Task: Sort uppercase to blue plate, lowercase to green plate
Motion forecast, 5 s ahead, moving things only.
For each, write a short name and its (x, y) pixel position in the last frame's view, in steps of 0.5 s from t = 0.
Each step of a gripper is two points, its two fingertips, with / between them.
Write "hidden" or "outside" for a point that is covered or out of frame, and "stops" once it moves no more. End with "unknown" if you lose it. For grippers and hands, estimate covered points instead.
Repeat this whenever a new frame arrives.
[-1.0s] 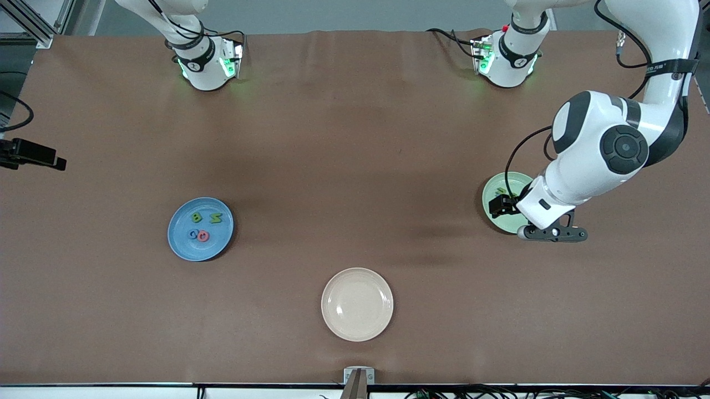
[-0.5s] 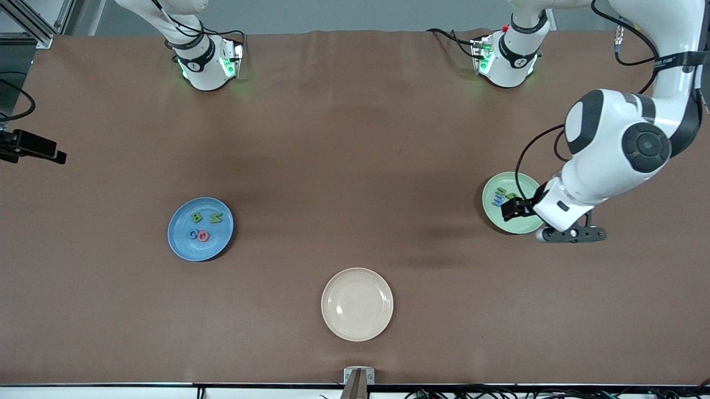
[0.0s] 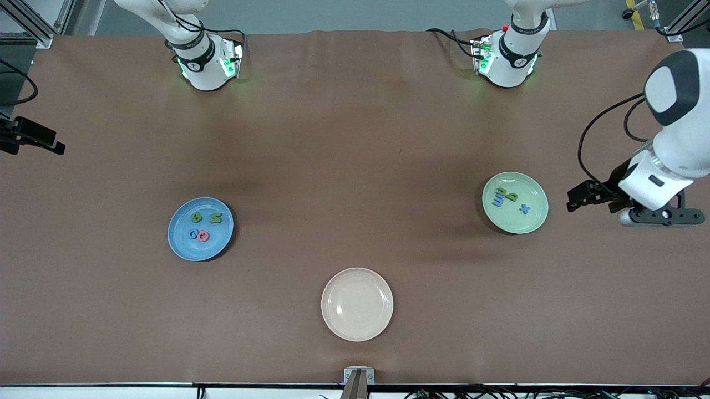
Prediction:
robot's left gripper: (571, 209)/(609, 210) (600, 188)/(642, 187) (616, 163)/(662, 162) (613, 163)/(659, 163) (606, 163)/(652, 164) (608, 163)/(653, 164) (608, 163)/(653, 164) (603, 159)/(648, 160) (602, 152)/(647, 153) (608, 146)/(654, 147) (604, 140)/(650, 141)
robot's right gripper: (21, 151)/(63, 151) (16, 137)/(59, 137) (13, 125)/(58, 123) (15, 126)/(60, 123) (14, 126)/(60, 124) (16, 126)/(61, 124) (16, 120)/(61, 118) stops

